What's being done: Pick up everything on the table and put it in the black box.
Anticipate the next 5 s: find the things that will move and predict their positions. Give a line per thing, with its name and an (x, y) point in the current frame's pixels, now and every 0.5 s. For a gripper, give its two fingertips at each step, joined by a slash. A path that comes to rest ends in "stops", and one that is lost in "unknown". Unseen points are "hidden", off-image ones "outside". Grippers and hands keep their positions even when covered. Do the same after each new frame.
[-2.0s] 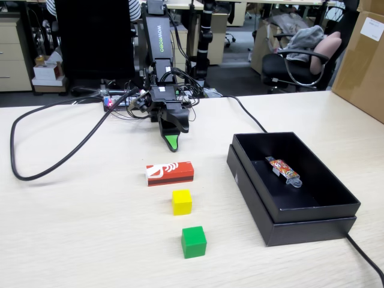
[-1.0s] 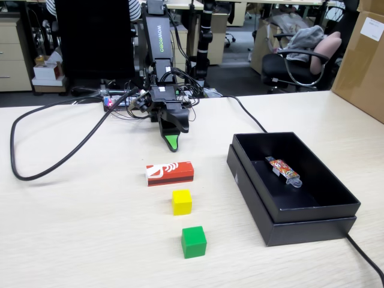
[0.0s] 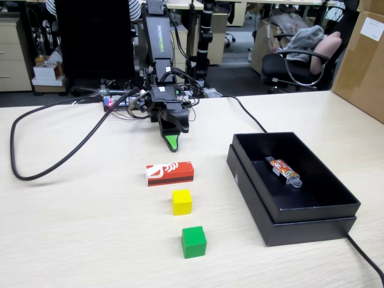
red and white carton: (170, 173) (170, 173) (170, 173) (170, 173) (170, 173) (170, 173) (170, 173) (170, 173) (170, 165) (172, 146) (226, 129)
black robot gripper: (174, 151)/(185, 132) (174, 145)/(185, 132) (174, 140)/(184, 137) (174, 137)/(182, 145) (174, 152)/(178, 165) (172, 165)/(175, 180) (172, 170)/(175, 187) (173, 170)/(175, 185) (173, 162)/(175, 174) (173, 144)/(176, 155) (223, 127)/(233, 136)

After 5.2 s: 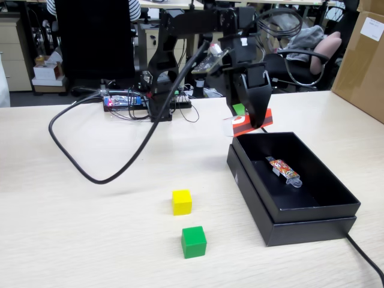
red and white carton: (248, 122) (269, 136) (266, 151) (266, 164) stops
yellow cube: (182, 202) (182, 202) (182, 202) (182, 202) (182, 202) (182, 202) (182, 202) (182, 202) (181, 201) (188, 184) (225, 131)
black robot gripper: (243, 121)/(256, 128) (264, 132)/(279, 141) (261, 143)/(278, 151) (249, 140)/(272, 142) (199, 136)/(213, 139) (176, 169)/(185, 182) (178, 180)/(186, 197) (181, 192)/(188, 211) (181, 198)/(186, 217) (186, 183)/(190, 197) (220, 131)/(233, 141)

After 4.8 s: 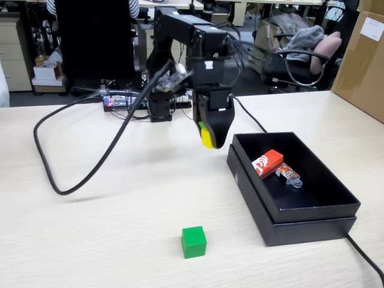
yellow cube: (211, 137) (241, 137) (264, 148) (269, 189) (269, 197) stops
green cube: (194, 242) (194, 242) (194, 242) (194, 242) (194, 242) (194, 242) (194, 242) (194, 242) (194, 243) (194, 246) (200, 232)
black robot gripper: (206, 137)/(218, 148) (235, 137)/(250, 146) (257, 146)/(273, 154) (255, 149)/(276, 156) (232, 141)/(250, 137) (188, 179)/(199, 188) (184, 204)/(195, 216) (186, 227)/(198, 241) (189, 235)/(203, 251) (186, 238)/(197, 252) (191, 222)/(200, 231)

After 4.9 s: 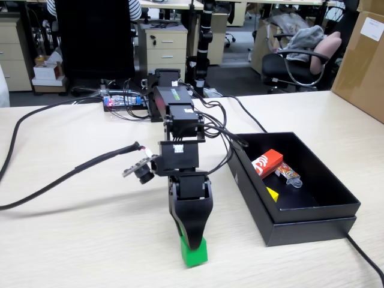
green cube: (194, 250) (217, 183) (251, 136) (266, 145) (275, 174) (289, 191) stops
black robot gripper: (185, 239)/(194, 249) (207, 174)/(217, 180) (242, 130)/(255, 133) (257, 139)/(271, 144) (258, 143)/(278, 144) (250, 135)/(274, 129) (197, 157)/(213, 155) (183, 162)/(198, 163) (179, 159)/(190, 156) (176, 161)/(188, 150) (176, 161)/(188, 146)

